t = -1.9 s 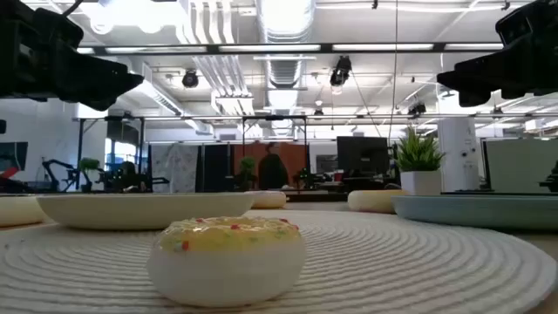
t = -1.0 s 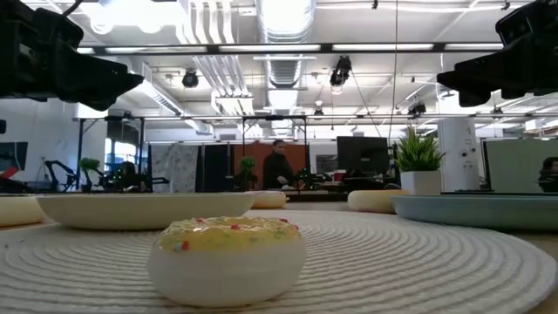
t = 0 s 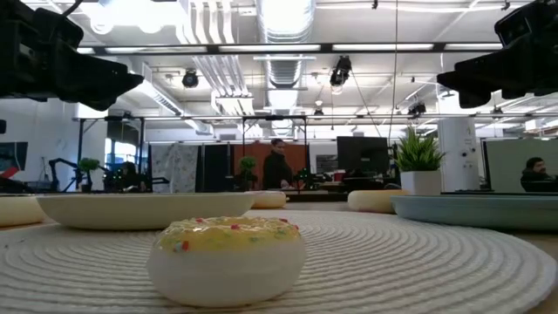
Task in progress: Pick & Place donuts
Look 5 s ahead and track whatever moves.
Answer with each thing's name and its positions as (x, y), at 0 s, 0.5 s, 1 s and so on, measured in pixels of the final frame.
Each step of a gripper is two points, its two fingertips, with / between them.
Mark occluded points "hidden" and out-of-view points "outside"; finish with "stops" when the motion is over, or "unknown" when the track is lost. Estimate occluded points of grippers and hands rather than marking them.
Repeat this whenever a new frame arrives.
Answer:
pink frosted donut: (378, 201) (378, 201) (378, 201) (378, 201) (378, 201) (378, 201) (378, 201) (345, 162) (319, 122) (342, 106) (440, 140)
small yellow sprinkled donut: (227, 261) (227, 261) (227, 261) (227, 261) (227, 261) (227, 261) (227, 261) (247, 257) (260, 255) stops
robot's right gripper: (453, 71)/(438, 81) (448, 65)/(445, 91) (421, 75)/(422, 95) (379, 114)/(390, 133) (374, 153)/(393, 161) (359, 181)/(380, 182) (360, 212)/(380, 208) (354, 191)/(355, 191) (297, 89)/(297, 89) (341, 90)/(341, 90) (462, 137)/(463, 138)

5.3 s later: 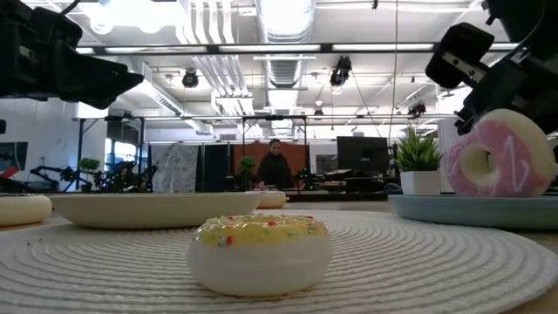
pink frosted donut: (499, 160) (507, 175) (520, 196) stops
lavender frosted donut: (264, 200) (264, 200) (264, 200) (264, 200) (264, 200) (264, 200) (265, 198) (268, 198) (278, 176) (310, 143) (403, 144)
robot's left gripper: (138, 86)/(126, 79) (138, 88)/(127, 73) (138, 88)/(127, 72) (138, 88)/(127, 72) (135, 91)/(131, 67) (131, 89)/(128, 64) (131, 89)/(128, 64) (132, 90)/(129, 64) stops
robot's right gripper: (474, 145)/(475, 146) (491, 166)/(493, 168) (549, 169)/outside (473, 138)/(494, 145) (340, 132)/(356, 144) (264, 156)/(272, 160) (264, 183)/(280, 186) (273, 196)/(287, 196) (289, 196)/(290, 196) (313, 127)/(313, 127) (419, 134)/(420, 134)

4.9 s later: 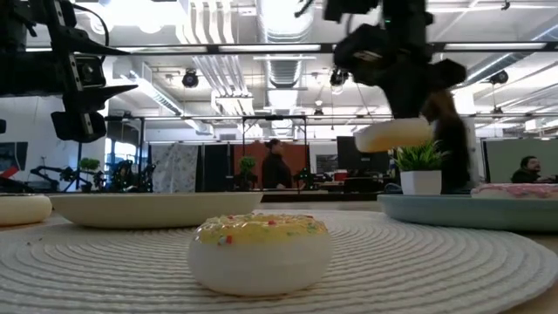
lavender frosted donut: (393, 135) (440, 177) (455, 195) (450, 194) stops
chocolate frosted donut: (4, 210) (4, 210) (4, 210) (4, 210) (4, 210) (4, 210) (4, 210) (4, 210) (4, 210) (4, 210) (40, 182)
robot's left gripper: (132, 93)/(129, 68) (132, 93)/(129, 68) (132, 93)/(130, 68) (133, 93)/(130, 68) (133, 93)/(130, 68) (122, 113)/(122, 93) (53, 151)/(55, 143) (29, 172)/(23, 170) (27, 174)/(13, 170) (21, 205)/(10, 208) (42, 194)/(42, 194)
robot's right gripper: (405, 130)/(405, 131) (453, 173)/(453, 173) (468, 188)/(468, 188) (446, 180)/(466, 181) (411, 128)/(426, 137) (318, 114)/(334, 126) (331, 119)/(346, 128) (332, 119)/(345, 128) (334, 121)/(345, 129) (335, 123)/(345, 130) (309, 108)/(321, 122)

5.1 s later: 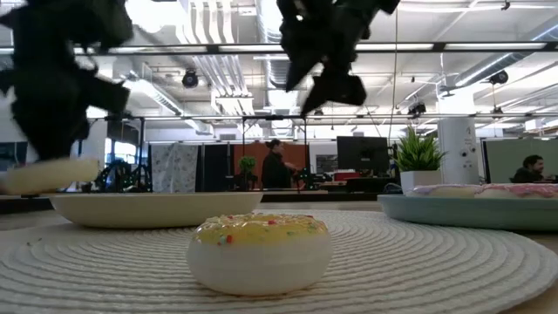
chocolate frosted donut: (49, 174) (162, 100) (213, 91) (229, 94) (266, 107) (346, 135) (426, 164) (453, 177) stops
robot's left gripper: (68, 173)/(68, 173) (176, 92)/(176, 92) (216, 98)/(216, 98) (228, 94)/(229, 92) (221, 89)/(227, 77) (193, 83)/(196, 70) (192, 84)/(195, 72) (192, 85)/(195, 73) (161, 109)/(165, 105) (129, 169)/(143, 168) (127, 188)/(138, 185)
robot's right gripper: (287, 96)/(301, 114) (225, 58)/(240, 92) (226, 63)/(243, 98) (235, 78)/(246, 98) (273, 101)/(274, 101) (430, 116)/(430, 117) (438, 147)/(438, 147) (465, 165)/(480, 175) (437, 144)/(456, 153) (382, 100)/(402, 110) (392, 110)/(412, 119)

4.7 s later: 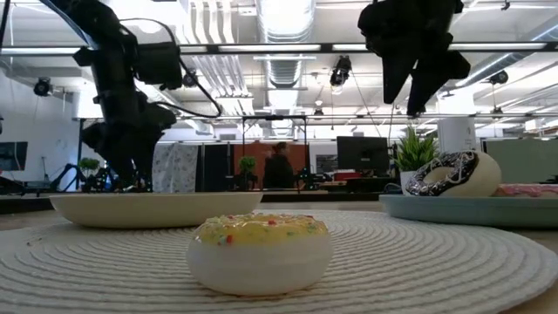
small red frosted donut: hidden hidden hidden (157, 178) (163, 182) (165, 197) hidden hidden hidden hidden hidden
robot's left gripper: (132, 177)/(146, 174) (139, 191)/(150, 187) (127, 203)/(134, 201) (175, 151)/(175, 151) (164, 184)/(165, 183) (165, 182)/(172, 175) (138, 153)/(132, 146) (105, 136)/(94, 128) (117, 133)/(108, 127) (122, 131)/(115, 126) (122, 131)/(115, 126)
robot's right gripper: (389, 105)/(409, 115) (391, 110)/(411, 119) (390, 110)/(410, 119) (389, 110)/(409, 119) (388, 109)/(407, 118) (389, 109)/(407, 119) (374, 87)/(384, 105) (342, 71)/(333, 111) (295, 111)/(285, 155) (244, 183)/(248, 207) (240, 221)/(244, 227)

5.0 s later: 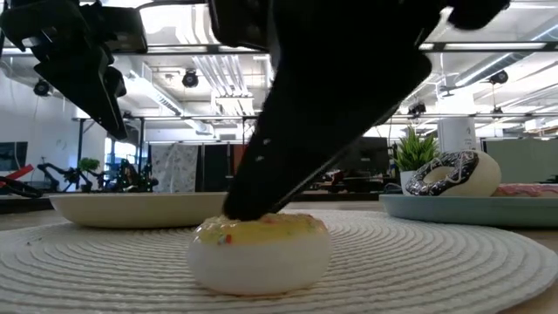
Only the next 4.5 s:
chocolate frosted donut: (453, 179) (448, 179) (442, 180) stops
small yellow sprinkled donut: (260, 255) (241, 201) (221, 148) hidden hidden hidden hidden hidden hidden hidden
robot's left gripper: (122, 131)/(115, 126) (122, 131)/(115, 126) (119, 131)/(112, 125) (97, 120)/(92, 114) (107, 107)/(103, 99) (4, 131)/outside outside outside outside (57, 143)/(57, 143)
robot's right gripper: (240, 221)/(244, 227) (278, 253)/(275, 251) (232, 106)/(232, 106) (213, 178)/(213, 178) (213, 185)/(226, 188) (225, 133)/(237, 139) (232, 132)/(244, 139) (233, 131)/(246, 137) (233, 124)/(245, 131) (248, 102)/(260, 112)

